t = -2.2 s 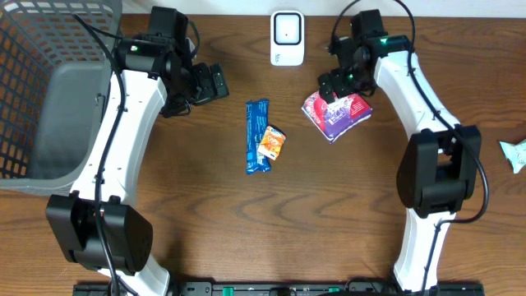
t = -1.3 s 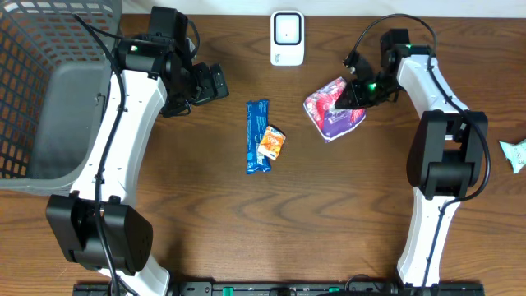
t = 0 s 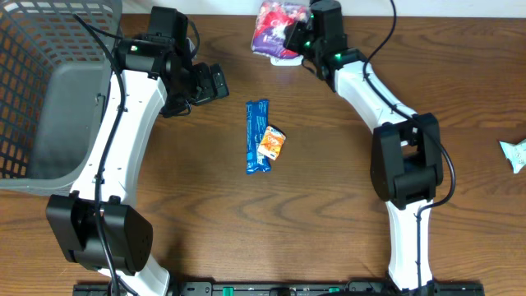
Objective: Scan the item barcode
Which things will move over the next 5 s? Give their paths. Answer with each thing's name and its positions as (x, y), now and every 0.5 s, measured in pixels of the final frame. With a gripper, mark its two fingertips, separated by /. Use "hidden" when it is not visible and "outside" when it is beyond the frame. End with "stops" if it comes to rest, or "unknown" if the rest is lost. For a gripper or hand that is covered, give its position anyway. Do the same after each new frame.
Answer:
purple and red pouch: (279, 30) (296, 26) (366, 50) (450, 83) (504, 106) (513, 115) stops
small orange packet: (272, 142) (272, 142) (272, 142) (272, 142) (272, 142) (272, 142) (272, 142) (272, 142) (288, 162) (298, 174) (298, 174)
right gripper: (284, 35)/(286, 41) (301, 29)/(302, 36) (371, 49)/(373, 56) (454, 75)/(458, 83) (500, 88)/(512, 102) (468, 81)/(490, 102) (349, 84)/(354, 88) (270, 118)/(276, 123) (296, 139)/(319, 140) (306, 150)/(331, 151) (295, 152)/(304, 157)

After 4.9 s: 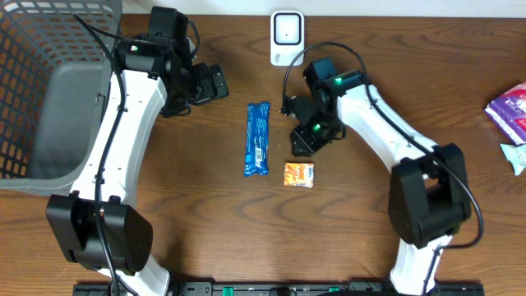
small orange packet: (298, 174) (298, 175) (298, 177) (293, 172) (311, 115) (321, 80) (320, 72) (304, 70) (294, 19) hidden hidden
right gripper: (294, 149)/(305, 155) (298, 166)/(302, 169) (299, 173)/(304, 175) (295, 168)/(299, 171) (314, 113)/(316, 116) (324, 79)/(324, 82) (322, 72)/(323, 75) (307, 69)/(307, 72) (297, 21)/(298, 25) (290, 23)/(292, 27) (284, 25)/(287, 29)

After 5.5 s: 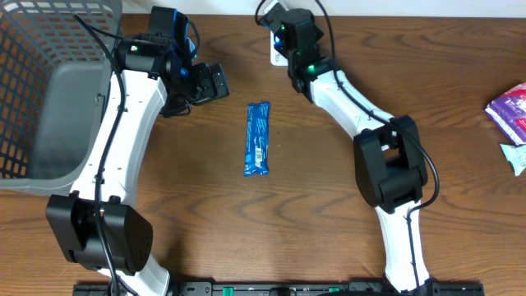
small orange packet: hidden hidden hidden (477, 86) (479, 106) stops
blue Oreo cookie pack: (257, 139) (257, 139) (257, 139) (257, 139) (257, 139) (257, 139) (257, 139) (257, 139) (253, 141) (247, 143) (247, 143)
right gripper: (278, 27)/(281, 30) (343, 33)/(346, 38) (411, 45)/(415, 52) (473, 79)/(480, 88) (475, 97)/(486, 108) (452, 91)/(471, 107) (374, 74)/(379, 79) (277, 101)/(283, 105) (246, 123)/(256, 129) (240, 136)/(257, 142) (269, 134)/(298, 144)

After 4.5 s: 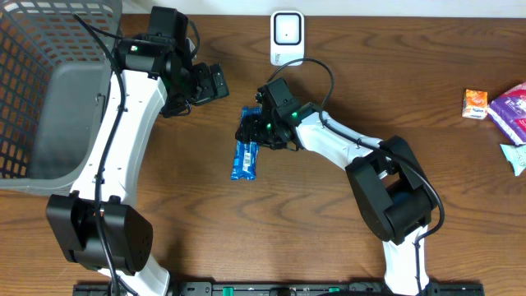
blue Oreo cookie pack: (247, 143) (247, 143) (247, 143) (247, 143) (247, 143) (252, 144) (272, 147) (308, 149) (310, 149) (310, 146) (318, 142)
right gripper: (238, 136)/(255, 142) (268, 134)/(296, 144) (260, 120)/(270, 127) (241, 125)/(254, 131) (233, 132)/(251, 140) (239, 136)/(260, 144) (260, 137)/(284, 144) (297, 126)/(334, 138) (296, 142)/(332, 160) (306, 145)/(322, 156) (314, 140)/(330, 147)

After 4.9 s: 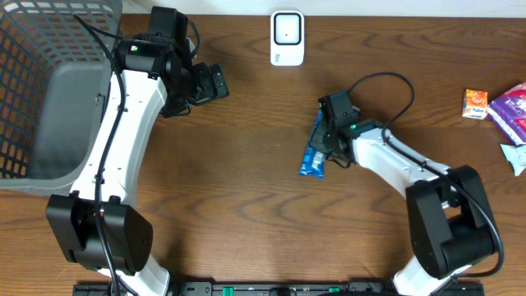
blue Oreo cookie pack: (318, 141) (321, 143) (321, 143) (321, 143) (323, 143) (338, 143) (354, 145) (356, 146) (346, 146) stops
right gripper: (311, 142)/(327, 149) (327, 129)/(344, 138) (314, 139)/(340, 145) (312, 141)/(334, 147) (315, 142)/(331, 148) (328, 143)/(344, 148) (339, 139)/(351, 149) (338, 136)/(352, 147) (331, 130)/(357, 133) (338, 142)/(366, 148) (334, 149)/(353, 153)

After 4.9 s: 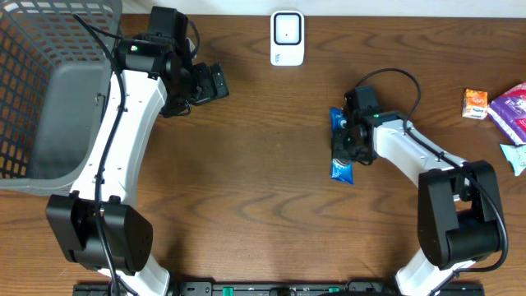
blue Oreo cookie pack: (342, 146) (342, 146) (340, 141) (341, 136) (344, 135) (353, 147) (343, 142) (326, 107) (320, 91) (319, 82) (316, 70)
right gripper: (334, 150)/(353, 155) (334, 146)/(352, 149) (331, 143)/(348, 147) (335, 132)/(346, 138) (338, 126)/(350, 134) (340, 138)/(376, 152) (337, 133)/(353, 143) (318, 96)/(326, 102) (313, 79)/(320, 84) (313, 70)/(319, 75) (310, 59)/(315, 65)

